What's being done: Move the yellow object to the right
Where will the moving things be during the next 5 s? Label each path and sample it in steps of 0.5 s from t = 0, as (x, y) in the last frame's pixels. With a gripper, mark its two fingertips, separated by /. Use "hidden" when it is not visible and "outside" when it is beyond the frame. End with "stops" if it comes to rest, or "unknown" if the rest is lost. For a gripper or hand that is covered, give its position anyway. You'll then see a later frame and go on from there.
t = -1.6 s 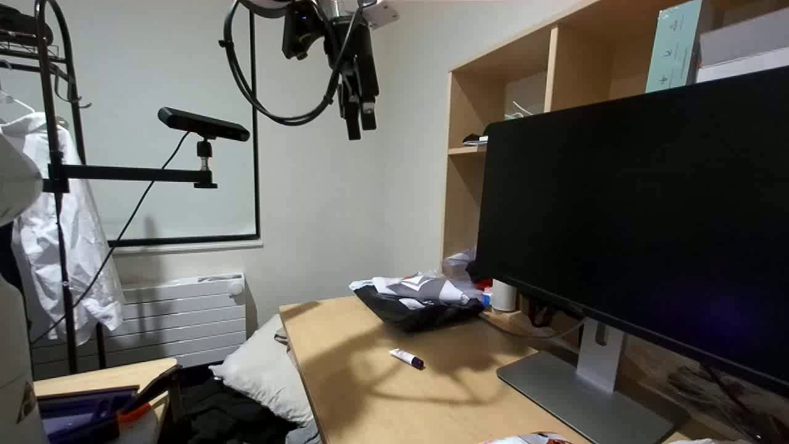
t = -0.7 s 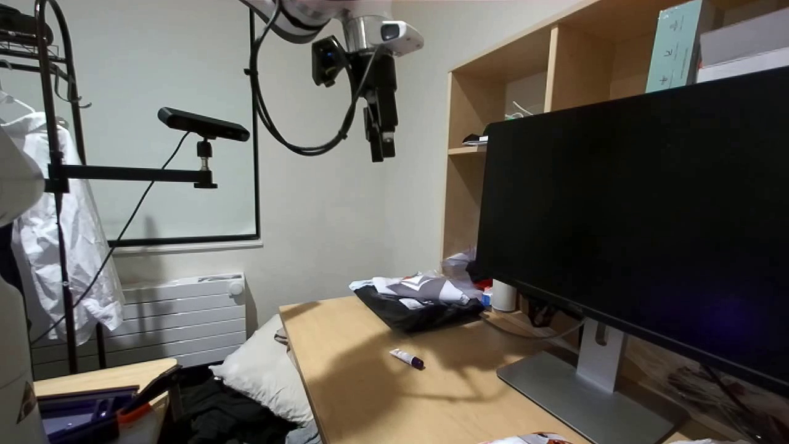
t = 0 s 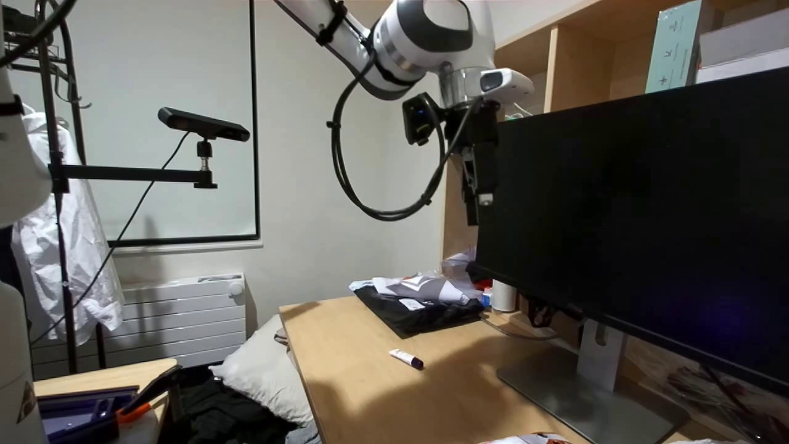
orange and white plush toy: (528, 443) (528, 443) (528, 443) (528, 443) (528, 443) (528, 443) (528, 443) (528, 443) (528, 443) (528, 443) (488, 439)
gripper: (487, 222)/(476, 225) (545, 296)/(526, 295) (548, 301)/(528, 299) (544, 358)/(515, 352) (547, 429)/(512, 397) outside/(516, 420) outside/(517, 416) outside/(518, 410) outside/(537, 434) outside outside

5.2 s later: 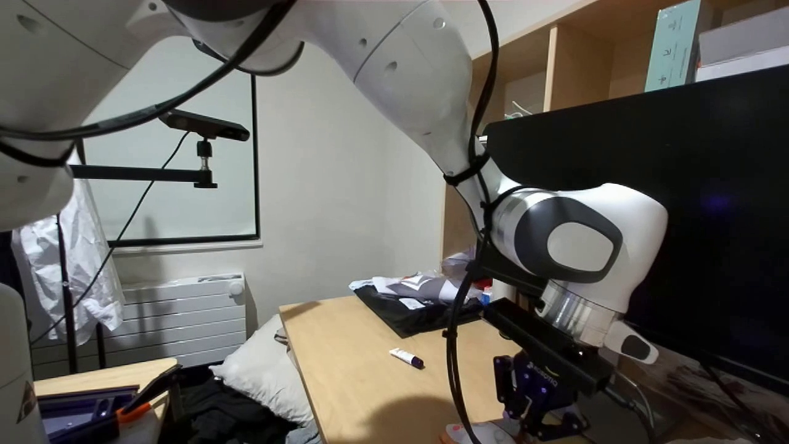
orange and white plush toy: (488, 439) (451, 394) (433, 370) (448, 359) (470, 352) hidden hidden hidden hidden hidden hidden
gripper: outside/(507, 443) (466, 391)/(461, 387) (449, 356)/(445, 351) (459, 350)/(455, 347) (486, 334)/(481, 332) (513, 323)/(508, 321) (528, 326)/(523, 324) (548, 313)/(543, 312) (571, 318)/(565, 318) (591, 353)/(583, 352) (607, 356)/(572, 348)

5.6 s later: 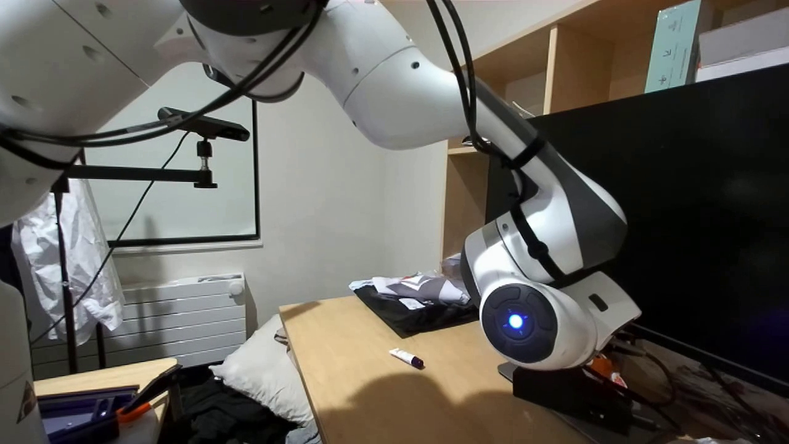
gripper: (618, 343)/(560, 330) (614, 338)/(551, 330) (552, 356)/(489, 348) (528, 330)/(467, 326) (526, 344)/(466, 351) (542, 353)/(479, 369) (543, 357)/(480, 373) (549, 375)/(477, 381) (460, 439)/(385, 430) (466, 425)/(390, 416) (453, 425)/(388, 415)

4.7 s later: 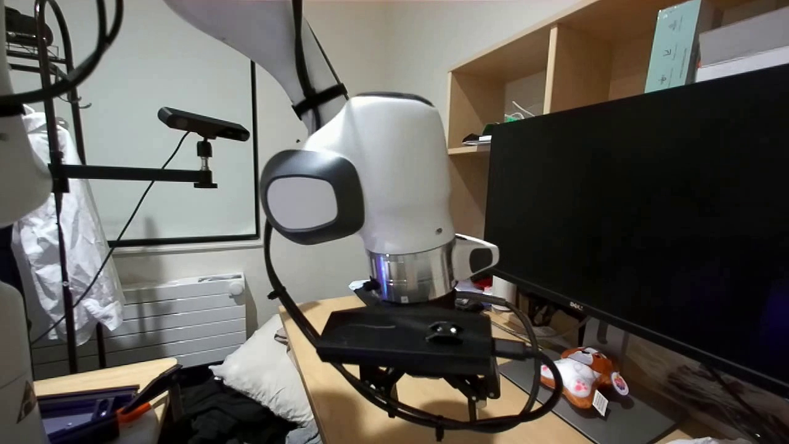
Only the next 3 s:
gripper: (470, 422)/(397, 412) outside/(377, 443) outside outside outside/(311, 437) (332, 407)/(305, 358) (342, 362)/(312, 321)

